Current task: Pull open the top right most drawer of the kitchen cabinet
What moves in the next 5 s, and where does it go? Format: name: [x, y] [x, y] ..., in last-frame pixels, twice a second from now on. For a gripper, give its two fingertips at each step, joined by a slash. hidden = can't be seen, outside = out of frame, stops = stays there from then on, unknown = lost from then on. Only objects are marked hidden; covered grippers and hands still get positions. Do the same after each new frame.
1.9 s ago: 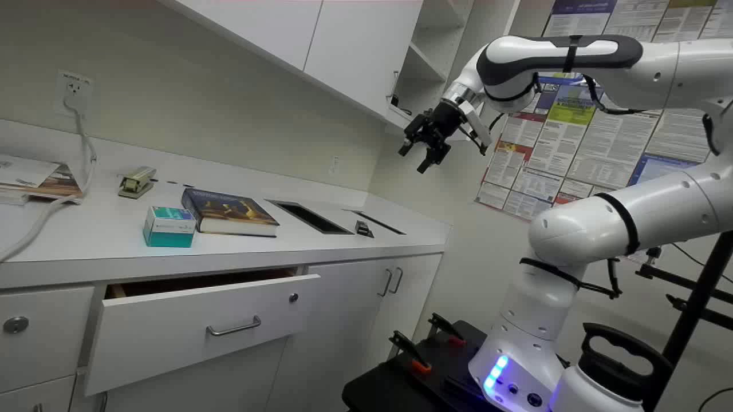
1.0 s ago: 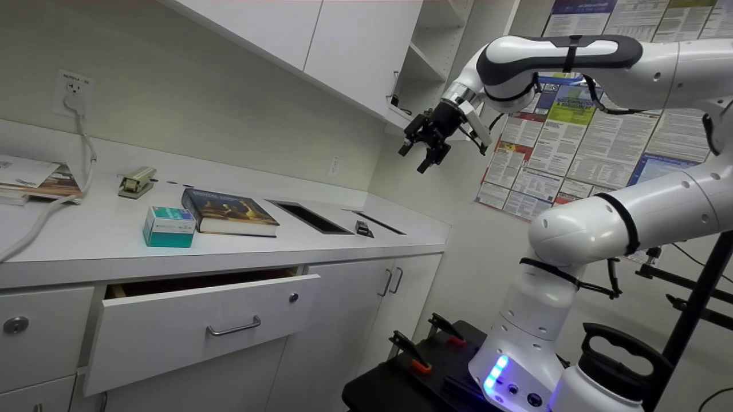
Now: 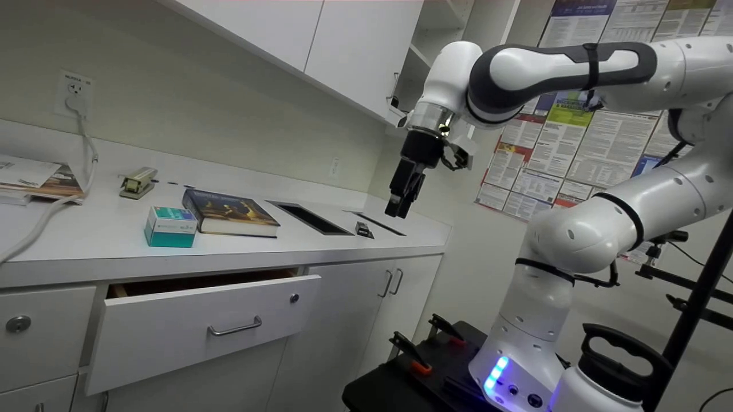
gripper: [398, 215]/[390, 213] [398, 213]/[389, 211] [376, 217]/[379, 227] [343, 266]/[358, 295] [310, 299]/[334, 333] [307, 302]/[332, 338] [280, 314]/[309, 356] [268, 315]/[292, 358] [266, 309]/[290, 352] [254, 318]/[272, 363] [247, 326]/[259, 372]

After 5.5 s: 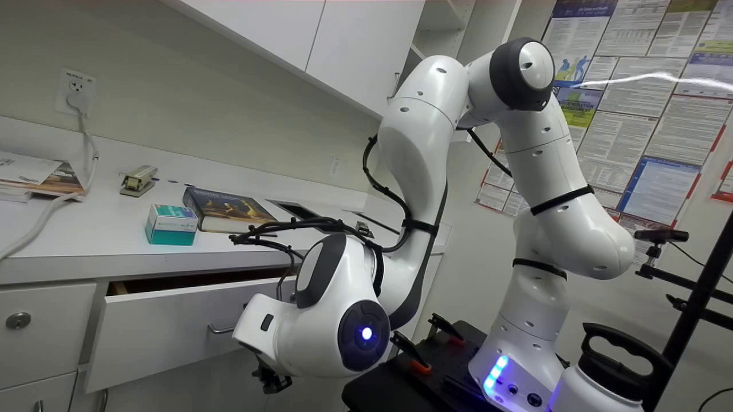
gripper: [246, 325]/[258, 372] [246, 325]/[258, 372] [238, 327]/[252, 374] [232, 316]/[244, 359] [229, 320]/[238, 362] [231, 304]/[239, 343] [227, 312]/[232, 337] [231, 330]/[231, 332] [227, 326]/[227, 333] [228, 309]/[224, 337] [225, 324]/[223, 330]

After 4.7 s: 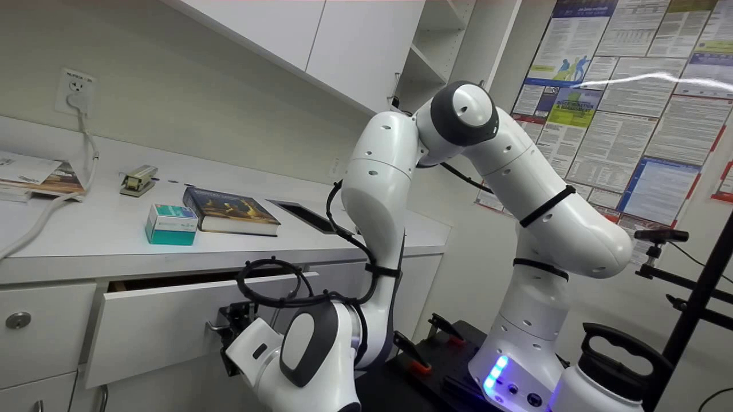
white drawer with metal handle: [200, 323] [201, 323] [204, 327] [212, 334] [220, 341] [227, 345] [234, 350] [240, 354] stops
gripper: [225, 311]/[222, 330] [224, 325]/[223, 329] [229, 331]/[228, 336] [242, 347]/[241, 352] [252, 360]/[252, 365] [267, 378]/[266, 383] [279, 391]/[278, 397] outside outside [273, 401]/outside [254, 342]/outside

